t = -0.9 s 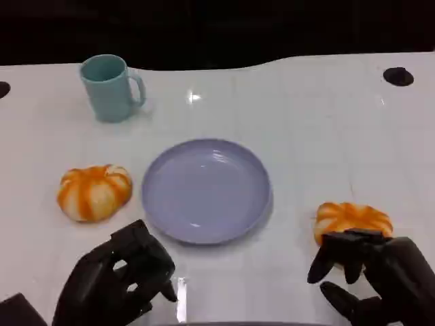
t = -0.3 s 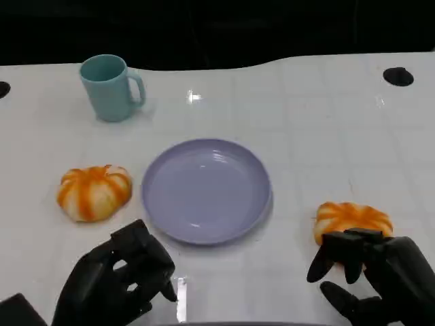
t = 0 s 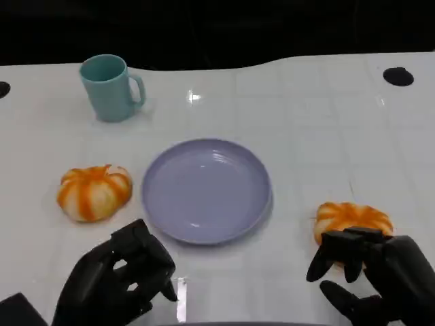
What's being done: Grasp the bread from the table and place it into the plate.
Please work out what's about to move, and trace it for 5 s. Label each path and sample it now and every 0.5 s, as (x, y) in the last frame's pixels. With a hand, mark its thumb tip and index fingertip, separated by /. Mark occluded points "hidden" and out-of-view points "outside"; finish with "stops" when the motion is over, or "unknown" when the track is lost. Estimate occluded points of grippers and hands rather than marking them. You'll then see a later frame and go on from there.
orange striped bread roll: (353, 234) (353, 234) (353, 234) (353, 234) (353, 234) (344, 222) (345, 212) (321, 185) (272, 170) (236, 172) (205, 184)
left black robot hand: (175, 301)/(164, 283) (176, 301)/(165, 283) (177, 299)/(166, 280) (180, 296)/(169, 278) (180, 295)/(169, 278) (180, 297)/(169, 279) (179, 298)/(169, 280) (180, 298)/(169, 280) (181, 299)/(170, 281) (184, 302)/(173, 284) (185, 303)/(174, 285)
right black robot hand: (322, 283)/(309, 279) (328, 266)/(306, 240) (346, 270)/(315, 204) (360, 279)/(326, 201) (360, 276)/(327, 207) (344, 252)/(319, 201) (340, 238)/(322, 199) (318, 213)/(299, 176) (269, 197)/(250, 160) (235, 199)/(212, 160) (210, 201)/(186, 152)

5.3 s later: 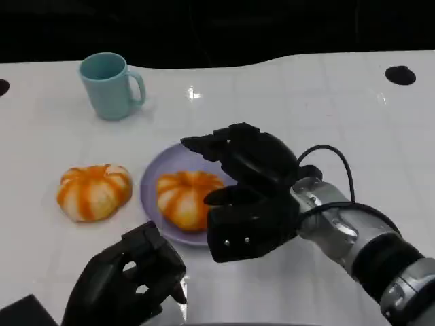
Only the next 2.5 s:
right black robot hand: (204, 200)/(181, 141) (220, 213)/(194, 152) (249, 229)/(223, 178) (283, 246)/(262, 220) (312, 262)/(296, 250) (329, 272)/(316, 269)

